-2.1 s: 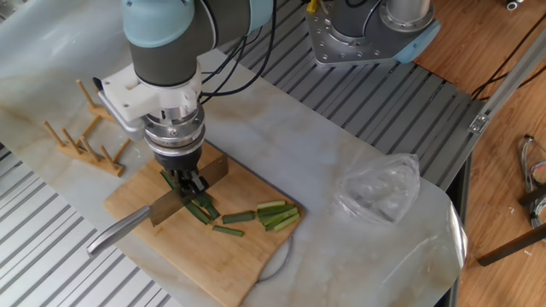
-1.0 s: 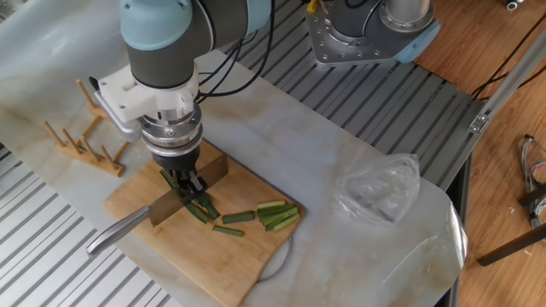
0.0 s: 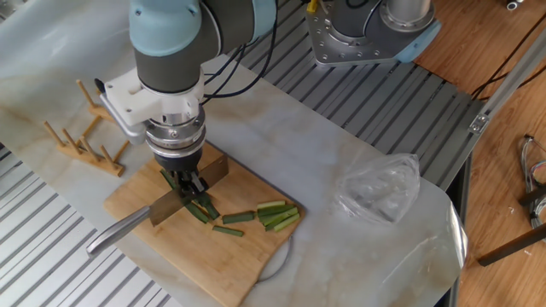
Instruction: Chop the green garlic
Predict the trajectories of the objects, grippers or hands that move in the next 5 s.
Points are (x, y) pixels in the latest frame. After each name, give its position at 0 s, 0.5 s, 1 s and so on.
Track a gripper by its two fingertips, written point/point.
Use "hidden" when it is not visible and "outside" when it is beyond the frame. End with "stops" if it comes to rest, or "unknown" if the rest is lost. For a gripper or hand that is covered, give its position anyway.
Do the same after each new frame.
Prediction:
steel cleaver: (162, 205) (158, 202) (156, 201) (156, 201) (158, 201) (161, 199) (158, 199) (157, 199) (165, 191) stops
gripper: (180, 192)/(180, 192) (181, 189)/(181, 188) (180, 189)/(180, 189) (180, 190)/(180, 189) (182, 189)/(182, 188) (185, 187)/(184, 187) (182, 188)/(181, 187) (180, 189)/(179, 188) (187, 180)/(187, 180) stops

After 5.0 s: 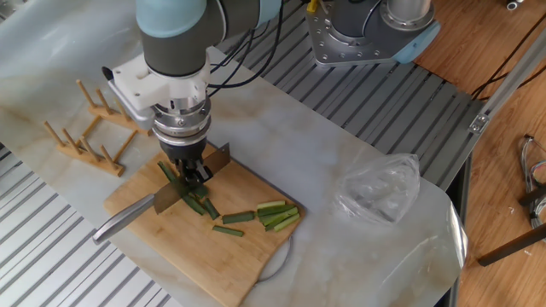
steel cleaver: (165, 193) (161, 196) (158, 198) (154, 200) (156, 199) (160, 197) (164, 195) (166, 194) (167, 193) (171, 191) (172, 190)
long green garlic stalk: (180, 189) (177, 195) (173, 194) (170, 202) (170, 201) (170, 201) (171, 200) (171, 199) (170, 197) (173, 196) (172, 193)
leafy green garlic stalk: (189, 177) (186, 183) (181, 181) (178, 188) (179, 187) (179, 185) (179, 184) (179, 183) (180, 183) stops
green garlic segment: (193, 204) (190, 209) (186, 208) (182, 218) (182, 217) (182, 217) (183, 216) (183, 214) (181, 213) (184, 210) (183, 207)
gripper: (188, 183)/(187, 183) (185, 184)/(184, 184) (177, 190)/(177, 189) (178, 188)/(178, 188) (181, 189)/(181, 188) (184, 185)/(184, 184) (188, 182)/(188, 182) (190, 181)/(189, 181) (191, 180)/(191, 179) (195, 177)/(194, 177) (195, 177)/(195, 177)

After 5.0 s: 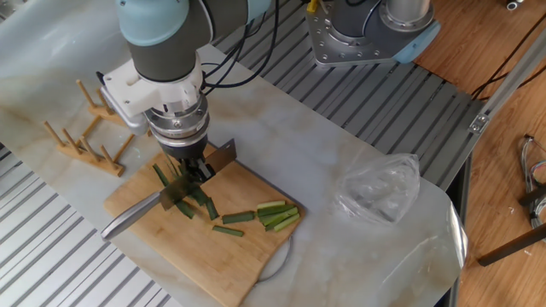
steel cleaver: (172, 190) (171, 191) (169, 192) (163, 195) (161, 195) (155, 197) (154, 197) (158, 196) (162, 194) (168, 191) (172, 190)
long green garlic stalk: (172, 193) (171, 193) (170, 194) (165, 196) (164, 197) (161, 203) (160, 205) (164, 205) (167, 203) (173, 200) (176, 198)
leafy green garlic stalk: (183, 181) (183, 181) (182, 181) (178, 181) (177, 182) (174, 186) (172, 183) (174, 183) (174, 181) (176, 182) (177, 177)
green garlic segment: (183, 207) (182, 208) (180, 208) (176, 211) (175, 212) (174, 218) (174, 219) (177, 219) (180, 217) (186, 215) (189, 213)
gripper: (195, 178)/(194, 177) (193, 180)/(192, 179) (189, 183)/(189, 182) (185, 184)/(185, 183) (180, 185)/(180, 185) (179, 185)/(178, 184) (178, 187)/(178, 186) (183, 184)/(182, 183) (186, 183)/(186, 182) (193, 179)/(192, 179) (197, 179)/(197, 178)

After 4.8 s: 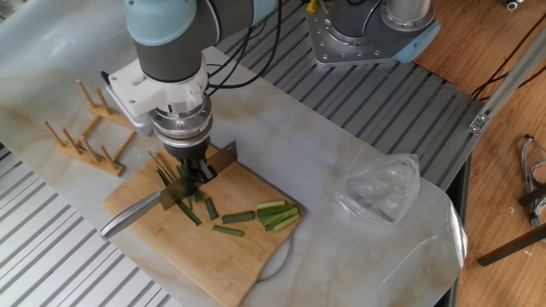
steel cleaver: (172, 190) (171, 190) (171, 190) (167, 193) (164, 195) (163, 196) (155, 200) (149, 200) (144, 203) (141, 205) (139, 206)
long green garlic stalk: (177, 198) (176, 198) (176, 198) (172, 200) (169, 202) (169, 202) (165, 200) (160, 194) stops
leafy green garlic stalk: (177, 177) (176, 177) (175, 177) (172, 179) (170, 181) (170, 181) (171, 189) (169, 191) stops
green garlic segment: (189, 213) (189, 213) (189, 212) (185, 215) (182, 217) (182, 217) (181, 215) (178, 214) stops
gripper: (196, 179)/(195, 179) (196, 178)/(195, 178) (190, 182)/(190, 181) (190, 182)/(189, 181) (185, 186)/(185, 185) (182, 186)/(182, 186) (179, 188)/(179, 187) (175, 187)/(174, 186) (168, 190)/(167, 189) stops

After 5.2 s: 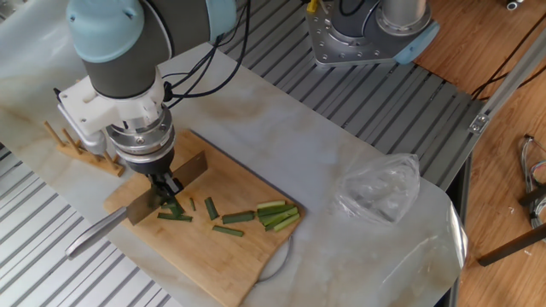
steel cleaver: (139, 206) (139, 206) (140, 205) (142, 203) (148, 199) (154, 196) (159, 193) stops
leafy green garlic stalk: (166, 193) (166, 193) (167, 192) (169, 192) (174, 190) (178, 189) (182, 188) stops
gripper: (164, 192)/(164, 192) (163, 194)/(163, 193) (166, 192)/(165, 191) (171, 190)/(170, 190) (174, 187)/(174, 186) (178, 185)/(178, 185) (182, 181)/(182, 180) (185, 179)/(185, 179) (185, 180)/(185, 180) (183, 181)/(183, 181) (182, 183)/(181, 182)

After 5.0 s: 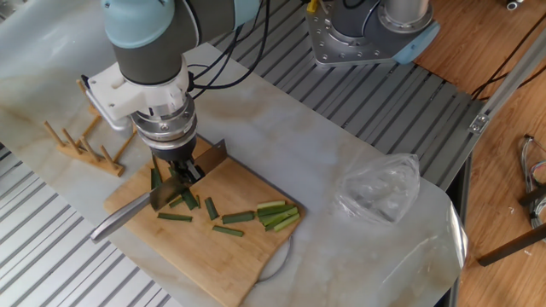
steel cleaver: (162, 191) (155, 196) (152, 200) (151, 204) (150, 206) (147, 205) (147, 205) (148, 203) (152, 199) (158, 195) (165, 190)
leafy green garlic stalk: (183, 188) (175, 191) (171, 196) (169, 199) (169, 200) (166, 200) (165, 200) (167, 197) (170, 194) (177, 191) (183, 188)
green garlic segment: (175, 217) (175, 218) (171, 227) stops
gripper: (182, 183)/(181, 182) (178, 185)/(178, 185) (175, 190)/(175, 189) (175, 192)/(175, 192) (174, 194)/(174, 194) (172, 192)/(171, 192) (171, 192)/(171, 191) (174, 189)/(173, 188) (176, 187)/(176, 186) (181, 184)/(180, 184) (188, 178)/(188, 178)

